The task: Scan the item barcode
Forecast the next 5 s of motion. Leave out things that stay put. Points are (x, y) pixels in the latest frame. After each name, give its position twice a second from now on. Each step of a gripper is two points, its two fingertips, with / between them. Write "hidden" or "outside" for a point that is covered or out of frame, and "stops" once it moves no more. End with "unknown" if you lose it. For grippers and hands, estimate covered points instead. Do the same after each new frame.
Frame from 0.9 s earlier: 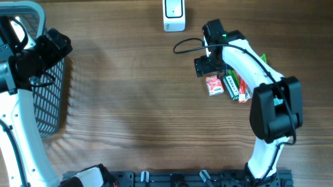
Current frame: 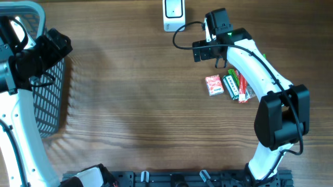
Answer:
robot's left gripper: (45, 57)/(69, 38) (45, 57)/(69, 38) (45, 57)/(69, 38) (45, 57)/(69, 38) (45, 57)/(69, 38) (45, 57)/(69, 38) (45, 57)/(69, 38) (45, 57)/(69, 38) (45, 57)/(69, 38) (40, 57)/(65, 38) (14, 92)/(52, 78)
robot's right gripper: (197, 53)/(221, 48) (198, 45)/(224, 41) (226, 25)/(262, 19) (288, 94)/outside (269, 93)/(310, 90) (257, 89)/(287, 88) (234, 96)/(261, 93) (231, 98)/(258, 93) stops

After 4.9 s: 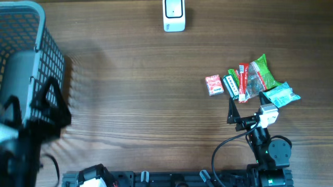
robot's left gripper: (15, 85)/(52, 69) (38, 108)/(75, 98) (49, 112)/(84, 104) (49, 99)/(88, 106) (67, 91)/(101, 98) (68, 92)/(97, 92) (81, 100)/(105, 95) (84, 98)/(112, 98) stops

